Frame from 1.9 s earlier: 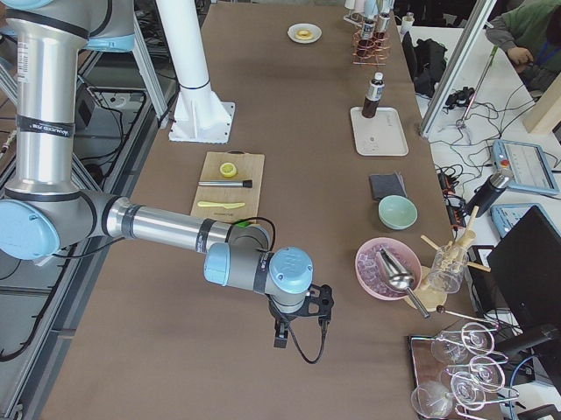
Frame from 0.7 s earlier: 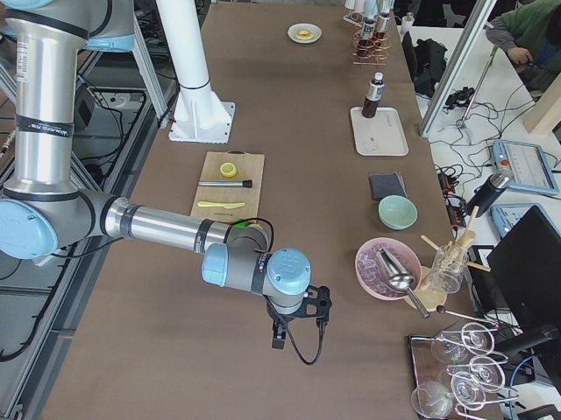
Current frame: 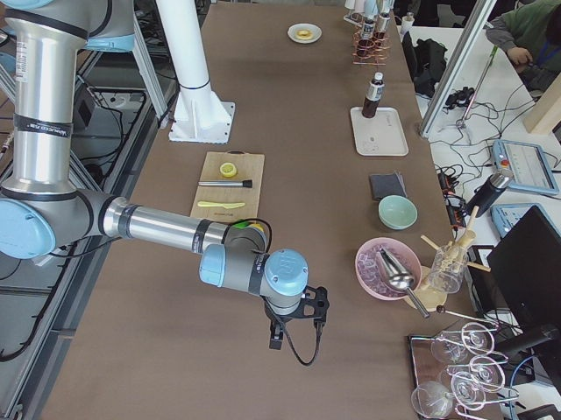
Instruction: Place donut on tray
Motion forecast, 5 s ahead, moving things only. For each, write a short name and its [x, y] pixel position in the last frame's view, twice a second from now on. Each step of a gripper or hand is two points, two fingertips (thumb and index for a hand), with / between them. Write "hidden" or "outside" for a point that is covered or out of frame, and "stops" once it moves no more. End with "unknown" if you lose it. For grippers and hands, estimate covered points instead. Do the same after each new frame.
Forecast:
hand on the left: [530, 57]/[528, 62] [529, 53]/[526, 59] [527, 50]/[524, 56] [511, 51]/[507, 58] [492, 54]/[487, 62] stops
robot's left gripper: outside outside outside/[310, 2] [313, 2]/[310, 8] [312, 13]/[308, 19] [307, 17]/[305, 22] [304, 20]/[302, 24] [307, 21]/[305, 25] [311, 25]/[309, 29] stops
robot's right gripper: [280, 306]/[276, 339] [281, 304]/[277, 338] [289, 277]/[288, 310] [291, 260]/[294, 292] [296, 265]/[297, 295] [296, 275]/[298, 305] stops

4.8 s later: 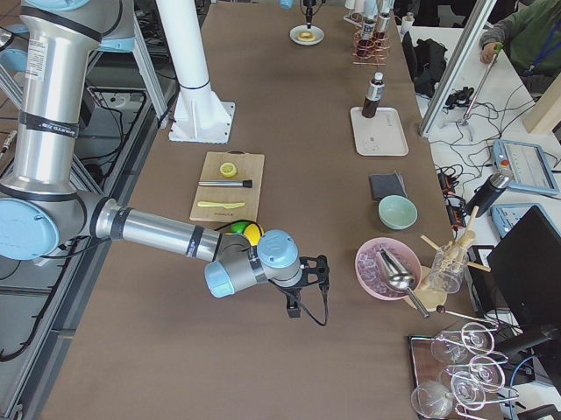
small white plate: [307, 35] [312, 37] [317, 39] [316, 52] [309, 75] [302, 97] [298, 111] [295, 117] stops
glazed yellow donut: [306, 37] [311, 39] [317, 41] hidden hidden hidden hidden hidden hidden [292, 125] [293, 124]
hand on the left: [494, 52]/[489, 61] [495, 52]/[489, 61] [496, 51]/[490, 60] [497, 51]/[490, 60] [500, 50]/[491, 60] stops
hand on the right: outside outside outside outside outside [529, 36]/[526, 41] [521, 41]/[517, 46] [505, 50]/[500, 56] [498, 53]/[492, 59] stops
robot's left gripper: [310, 29]/[309, 29] [312, 29]/[312, 29] [318, 30]/[318, 30] [316, 41]/[316, 42] [309, 61]/[309, 61] [301, 86]/[301, 86] [286, 104]/[286, 105] stops
robot's right gripper: [296, 280]/[297, 310] [296, 280]/[297, 309] [298, 276]/[299, 306] [306, 246]/[304, 275] [312, 200]/[308, 225] [316, 162]/[310, 183] [306, 133]/[299, 153] [292, 130]/[286, 149] [287, 131]/[282, 150] [287, 134]/[283, 150] [287, 135]/[285, 141]

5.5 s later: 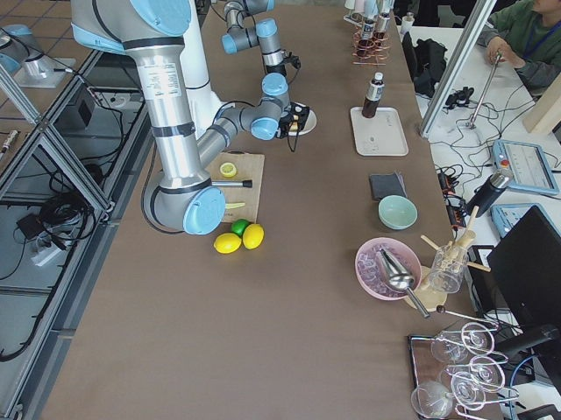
small white plate: [294, 119] [295, 120] [298, 121] [324, 123] [359, 124] [379, 126] [386, 129] [383, 131] stops
glazed yellow donut: [294, 123] [299, 122] [306, 122] [332, 123] [368, 125] [388, 128] [395, 130] [391, 133] stops
robot's left gripper: [283, 107]/[284, 107] [284, 99]/[286, 104] [292, 78]/[294, 84] [298, 62]/[298, 68] [304, 47]/[302, 52] [303, 42]/[301, 47] [304, 42]/[302, 48] [305, 44]/[303, 49] [308, 37]/[305, 41] [314, 18]/[310, 23] outside/[313, 1]
robot's right gripper: [287, 134]/[286, 135] [287, 134]/[286, 135] [288, 135]/[288, 136] [311, 139]/[311, 140] [347, 135]/[346, 136] [368, 134]/[368, 135] [374, 135]/[371, 139] [374, 129]/[365, 143] [362, 157]/[355, 176] [347, 221]/[345, 244] [330, 279]/[333, 309]

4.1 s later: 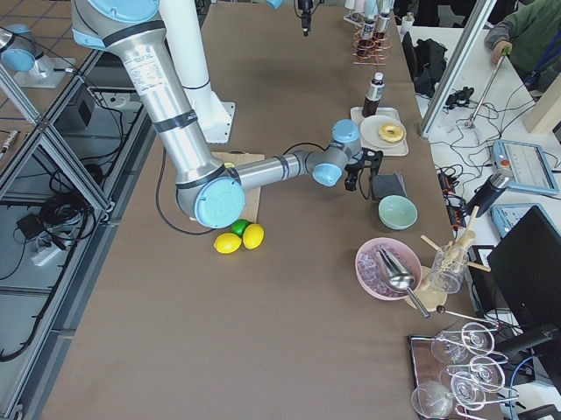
robot's left gripper: [309, 33]/[306, 37] [315, 13]/[311, 18] outside outside outside outside stops
robot's right gripper: [360, 169]/[354, 189] [342, 238]/[341, 263] [327, 285]/[330, 316] [313, 279]/[314, 312] [304, 283]/[303, 315] [302, 284]/[301, 317] [300, 285]/[299, 318] [298, 287]/[296, 319] stops

